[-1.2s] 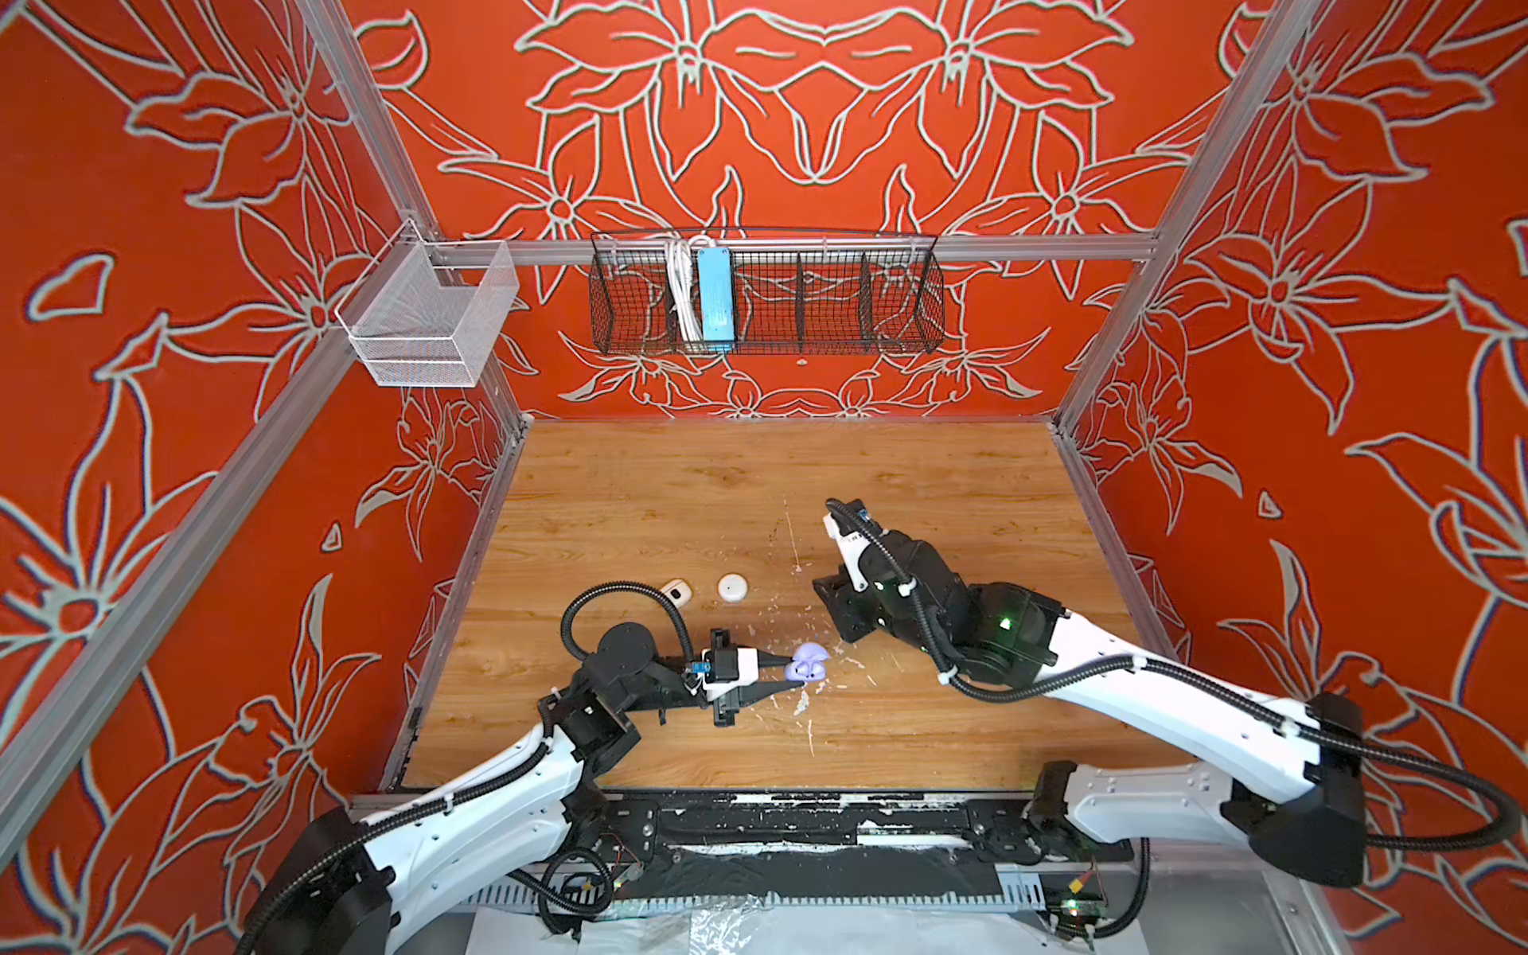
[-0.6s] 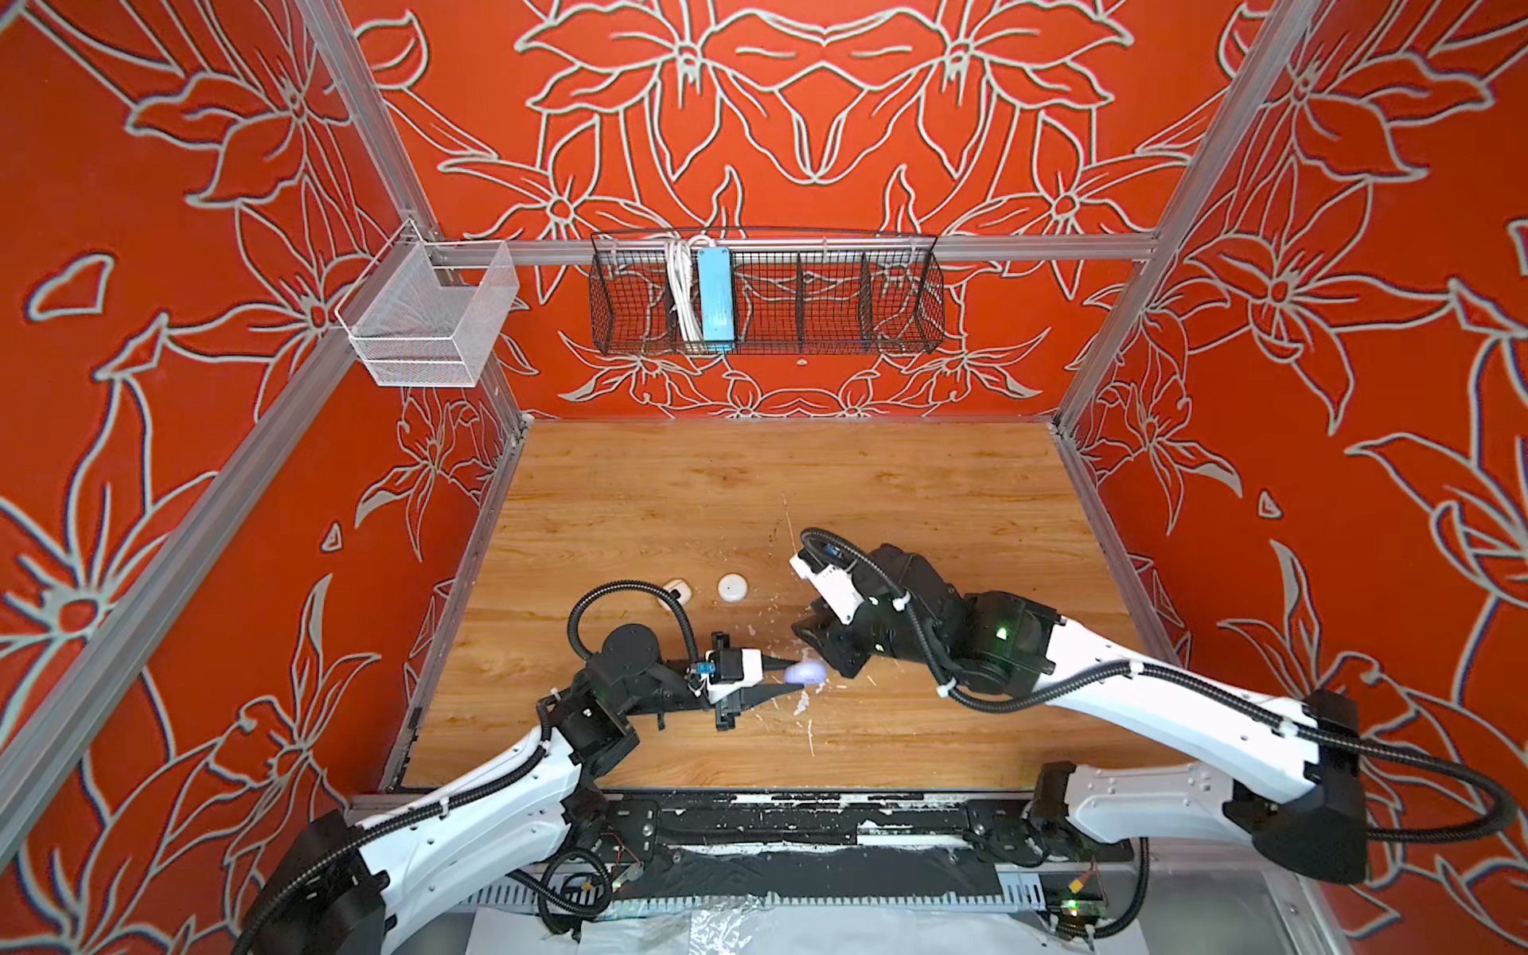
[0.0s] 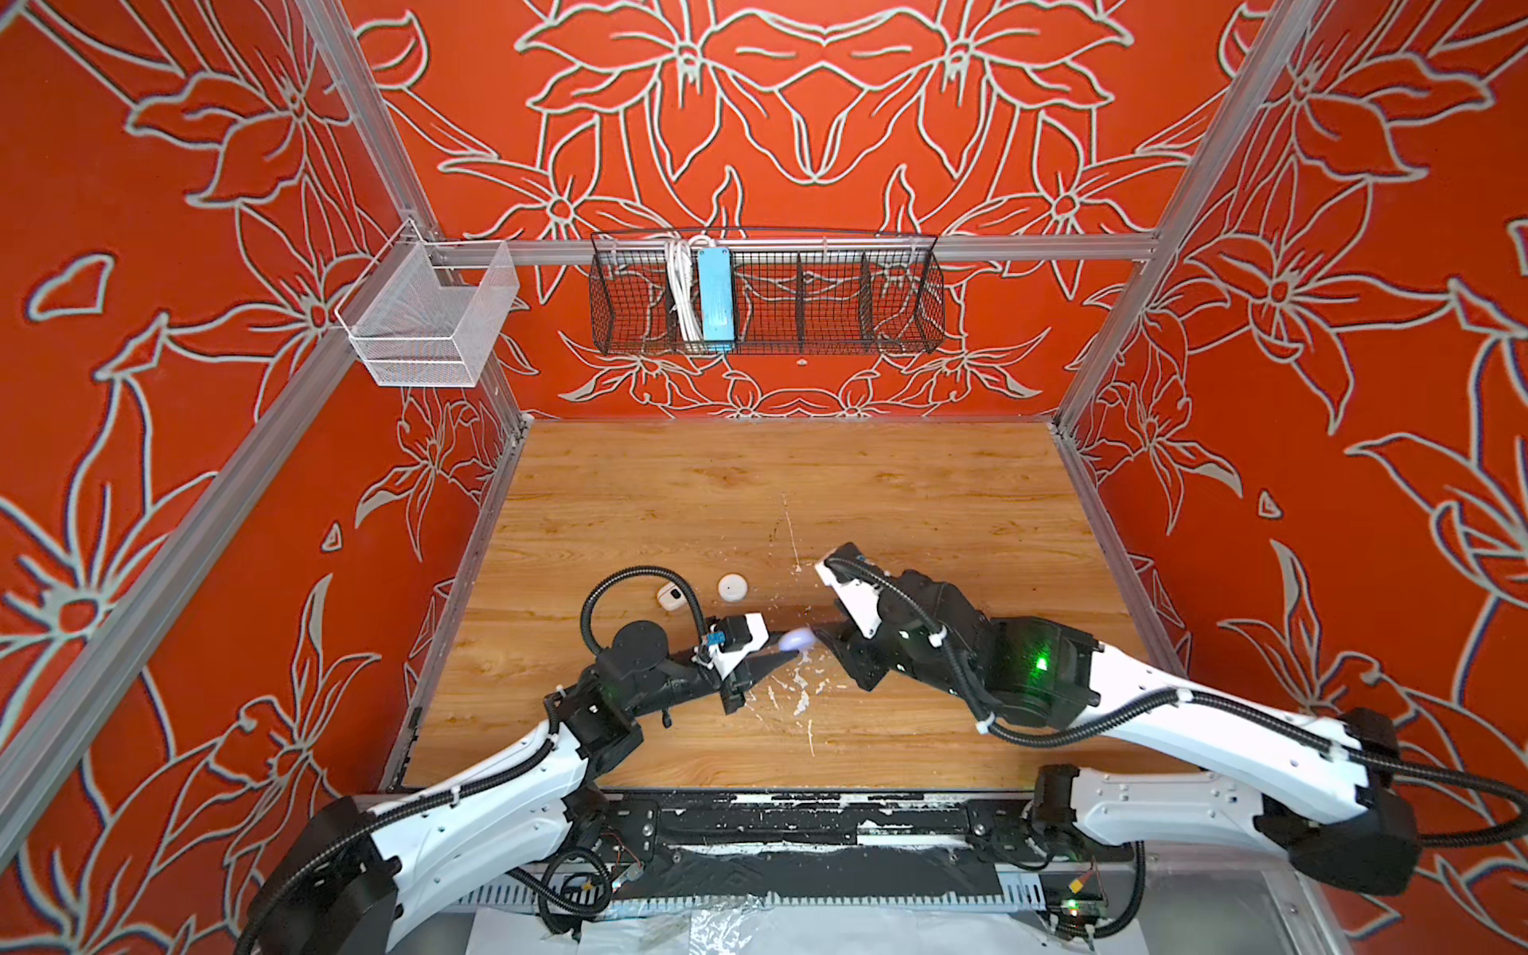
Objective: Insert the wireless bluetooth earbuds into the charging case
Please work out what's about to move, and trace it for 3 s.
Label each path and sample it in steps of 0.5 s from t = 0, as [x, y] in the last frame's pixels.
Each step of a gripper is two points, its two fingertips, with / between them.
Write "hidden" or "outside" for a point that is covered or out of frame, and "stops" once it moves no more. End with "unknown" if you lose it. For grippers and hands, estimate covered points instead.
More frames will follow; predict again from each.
purple earbud charging case: [797, 642] [796, 575] [807, 591] stops
left gripper: [793, 633]/[805, 652] [790, 565]/[801, 587] [806, 580]/[810, 603] [794, 575]/[795, 599] [687, 569]/[714, 584] [646, 577]/[671, 591] [633, 585]/[652, 599]
right gripper: [812, 628]/[824, 635] [894, 577]/[919, 587] [923, 568]/[953, 581] [923, 545]/[964, 553] [941, 566]/[980, 568] [960, 574]/[991, 577] [972, 575]/[998, 580]

